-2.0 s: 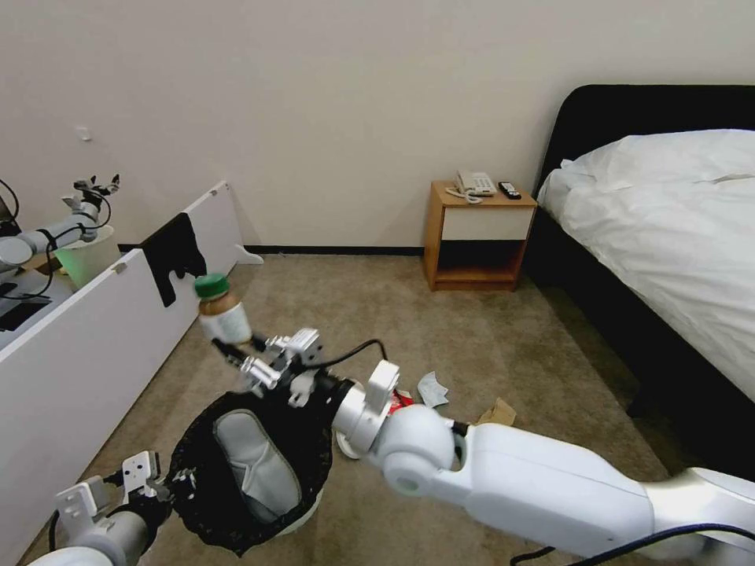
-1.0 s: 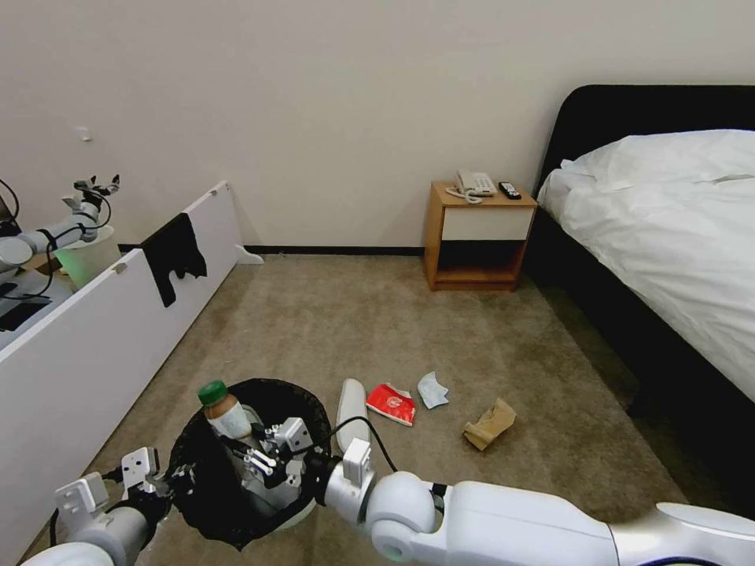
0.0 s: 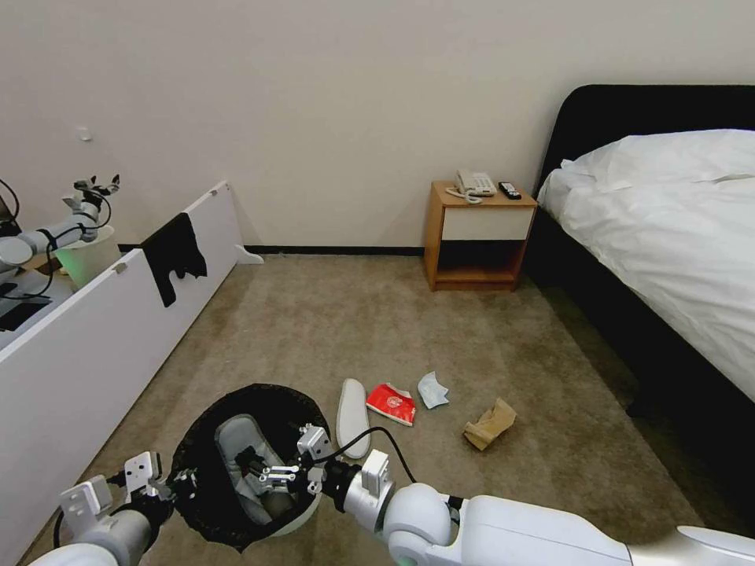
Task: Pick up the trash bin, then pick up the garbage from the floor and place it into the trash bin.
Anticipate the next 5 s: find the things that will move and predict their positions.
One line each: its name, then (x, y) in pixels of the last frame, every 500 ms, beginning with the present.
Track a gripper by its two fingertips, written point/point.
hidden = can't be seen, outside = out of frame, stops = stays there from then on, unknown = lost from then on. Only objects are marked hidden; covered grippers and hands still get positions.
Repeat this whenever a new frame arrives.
trash bin with black liner: (252, 467) (249, 467) (240, 469) (220, 472) (195, 476) (185, 476) (179, 475) (181, 475) stops
bottle with green cap: (263, 481) (262, 481) (254, 483) (235, 486) (212, 491) (206, 489) stops
brown paper bag: (491, 424) (491, 424) (491, 424) (491, 424) (491, 424) (491, 424) (492, 428) (498, 446) (505, 463) (508, 474) (508, 474)
red paper wrapper: (392, 404) (392, 404) (392, 404) (392, 404) (392, 404) (392, 404) (392, 407) (394, 423) (395, 438) (396, 447) (396, 447)
grey-white slipper: (255, 468) (253, 469) (244, 470) (224, 474) (199, 479) (192, 478) (186, 478) (188, 478) stops
robot's left gripper: (197, 467)/(198, 467) (195, 468)/(196, 468) (187, 471)/(187, 470) (162, 478)/(163, 477) (134, 486)/(135, 485) (107, 496)/(108, 495) (119, 492)/(120, 491) (122, 492)/(123, 491) stops
robot's right gripper: (278, 425)/(243, 460) (285, 399)/(241, 439) (332, 281)/(284, 301) (483, 213)/(438, 217) (626, 235)/(566, 237) (636, 258)/(573, 260) (629, 287)/(565, 292) (623, 288)/(561, 293) (620, 290)/(558, 295) (617, 288)/(556, 293) (628, 289)/(567, 287)

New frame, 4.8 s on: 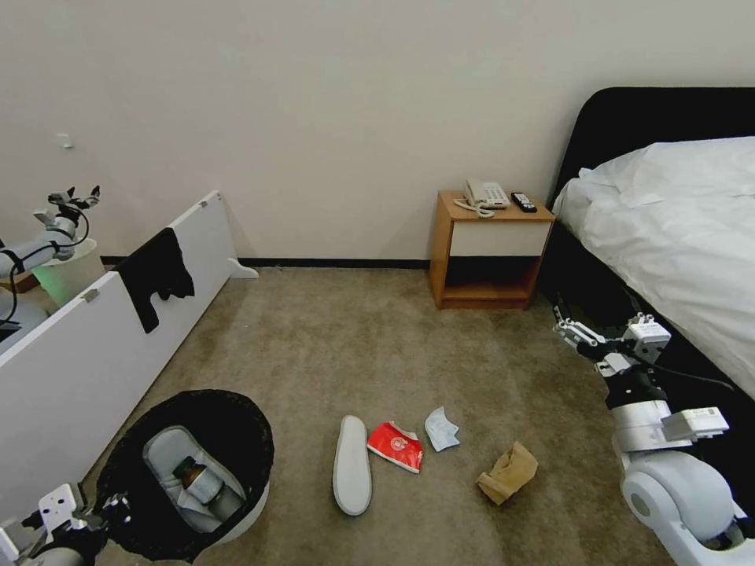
trash bin with black liner: (186, 475) (184, 475) (187, 477) (191, 479) (195, 481) (197, 482) (198, 482) (201, 482) (203, 483) stops
bottle with green cap: (206, 487) (205, 487) (209, 489) (212, 491) (215, 494) (216, 495) (217, 496) (220, 496) (222, 497) stops
grey-white slipper: (193, 478) (191, 478) (194, 479) (198, 482) (201, 485) (202, 486) (203, 487) (206, 487) (209, 488) stops
robot's left gripper: (126, 491)/(127, 490) (125, 491)/(126, 490) (128, 491)/(129, 490) (135, 495)/(136, 494) (137, 497)/(138, 496) (136, 499)/(137, 499) (140, 499)/(141, 498) (142, 499)/(143, 498) (146, 498)/(147, 498) stops
robot's right gripper: (620, 287)/(559, 290) (624, 349)/(573, 329) (624, 461)/(574, 428) (607, 502)/(560, 468) (560, 518)/(517, 488) (517, 507)/(479, 478) (523, 490)/(486, 461) (522, 490)/(487, 460) (525, 491)/(489, 461) (520, 493)/(492, 470) (515, 486)/(505, 478)

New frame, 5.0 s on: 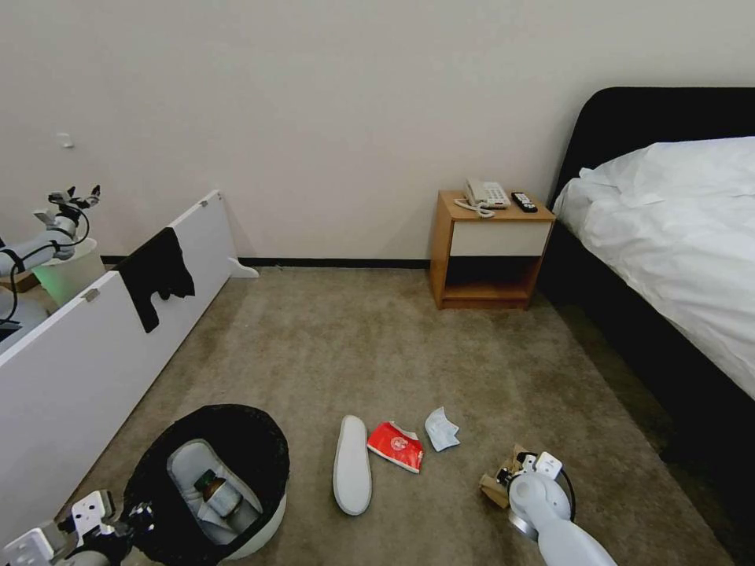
trash bin with black liner: (208, 486) (215, 485) (222, 470) (234, 462) stops
bottle with green cap: (226, 500) (233, 499) (241, 482) (253, 475) (257, 473) (259, 472) (260, 470) (261, 469) (261, 468) (261, 468) hidden
brown paper bag: (510, 476) (526, 448) (490, 339) (386, 268) (291, 302) (243, 358) (247, 390) (244, 407) (240, 420) (246, 431) (252, 474)
grey-white slipper: (214, 491) (220, 490) (228, 472) (240, 464) stops
robot's left gripper: (151, 501)/(152, 501) (159, 499)/(160, 498) (168, 484)/(169, 483) (180, 468)/(181, 467) (184, 466)/(185, 465) stops
robot's right gripper: (515, 486)/(505, 478) (528, 461)/(528, 461) (501, 356)/(501, 356) (397, 269)/(397, 269) (275, 316)/(275, 316) (262, 369)/(262, 370) (267, 398)/(267, 398) (266, 418)/(265, 418) (256, 432)/(256, 432) (270, 417)/(250, 437) (288, 398)/(245, 439)

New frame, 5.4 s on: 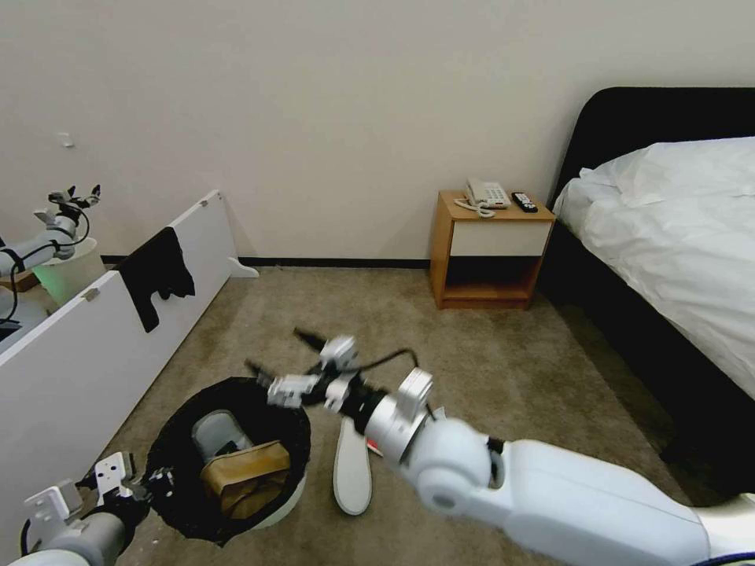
trash bin with black liner: (230, 460) (217, 468) (213, 472) stops
brown paper bag: (247, 478) (236, 486) stops
red paper wrapper: (396, 447) (396, 447) (396, 447) (396, 447) (401, 447) (417, 448) (429, 451) (433, 453) (434, 456) stops
grey-white slipper: (236, 463) (224, 472) stops
robot's left gripper: (173, 466)/(174, 465) (156, 474)/(157, 474) (155, 482)/(156, 481) (159, 484)/(159, 484) (159, 485)/(160, 485) (158, 486)/(159, 485) (158, 487)/(159, 486) (157, 487)/(159, 487) (158, 488)/(159, 487) (159, 487)/(160, 487) (158, 481)/(159, 481)
robot's right gripper: (301, 330)/(253, 361) (406, 246)/(361, 254) (525, 232)/(477, 233) (581, 264)/(527, 267) (580, 273)/(525, 277) (577, 280)/(523, 284) (575, 285)/(521, 290) (575, 287)/(520, 292) (578, 289)/(522, 295) (561, 303)/(507, 311) (505, 388)/(459, 385)

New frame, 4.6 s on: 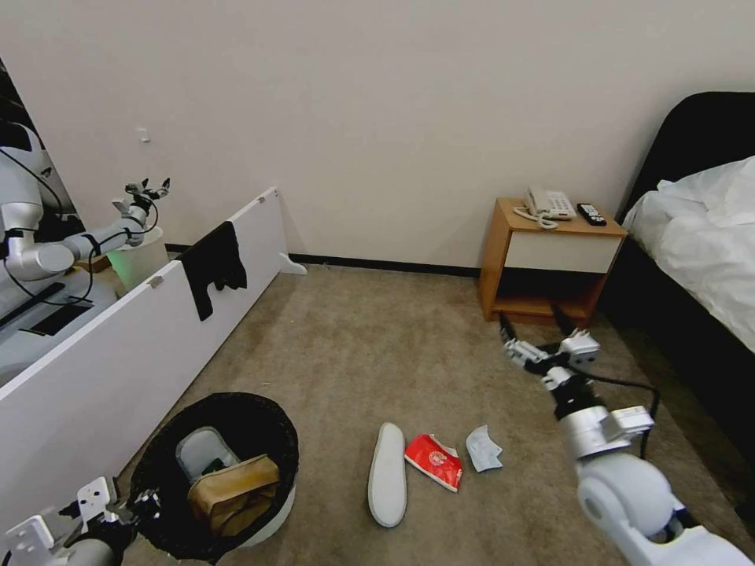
trash bin with black liner: (215, 476) (215, 474) (217, 474) (221, 476) (223, 477) (224, 478) (224, 482) (225, 483) stops
grey-white slipper: (222, 480) (223, 476) (225, 476) (229, 478) (231, 479) (231, 482) (231, 485) (232, 487) stops
robot's left gripper: (158, 487)/(159, 486) (159, 481)/(160, 481) (161, 482)/(162, 481) (166, 484)/(167, 484) (169, 484)/(170, 483) (170, 486)/(171, 485) (172, 490)/(173, 489) (171, 493)/(172, 492) stops
robot's right gripper: (545, 322)/(494, 327) (496, 401)/(450, 397) (465, 458)/(419, 455) (463, 462)/(419, 461) (470, 448)/(428, 450) (469, 445)/(431, 458) (466, 442)/(432, 458) (462, 437)/(431, 457) (441, 439)/(411, 461) (458, 448)/(429, 470) (457, 452)/(435, 468)

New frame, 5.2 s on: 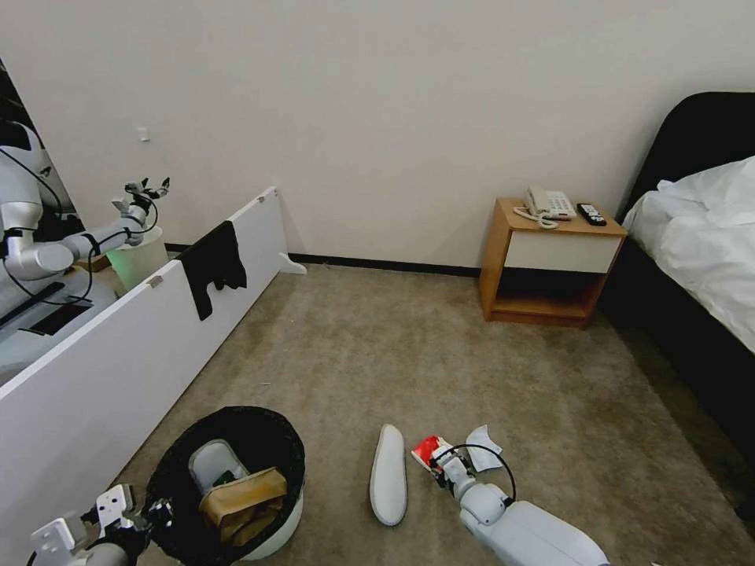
trash bin with black liner: (226, 488) (228, 489) (229, 489) (231, 483) (235, 477) (239, 474) (242, 471) stops
brown paper bag: (244, 506) (245, 507) (247, 507) (250, 500) (253, 493) (256, 490) (258, 487) (260, 486) (261, 487) stops
red paper wrapper: (439, 461) (435, 467) (441, 456) (431, 384) (384, 336) (321, 383) (258, 430) (241, 460) (254, 465) (263, 461) (267, 449)
grey-white slipper: (234, 492) (235, 493) (237, 493) (238, 485) (242, 479) hidden hidden hidden (252, 469) stops
robot's left gripper: (172, 498)/(173, 497) (174, 499)/(175, 499) (177, 500)/(178, 499) (177, 491)/(178, 491) (182, 482)/(183, 482) (190, 478)/(191, 477) (190, 472)/(191, 471) (189, 469)/(191, 469) (192, 471)/(193, 470) stops
robot's right gripper: (448, 453)/(433, 464) (441, 464)/(441, 464) (457, 453)/(456, 453) (454, 371)/(454, 371) (391, 310)/(391, 310) (279, 339)/(279, 339) (254, 414)/(254, 415) (266, 442)/(266, 442) (278, 447)/(278, 447) (288, 434)/(270, 449) (296, 383)/(252, 418)

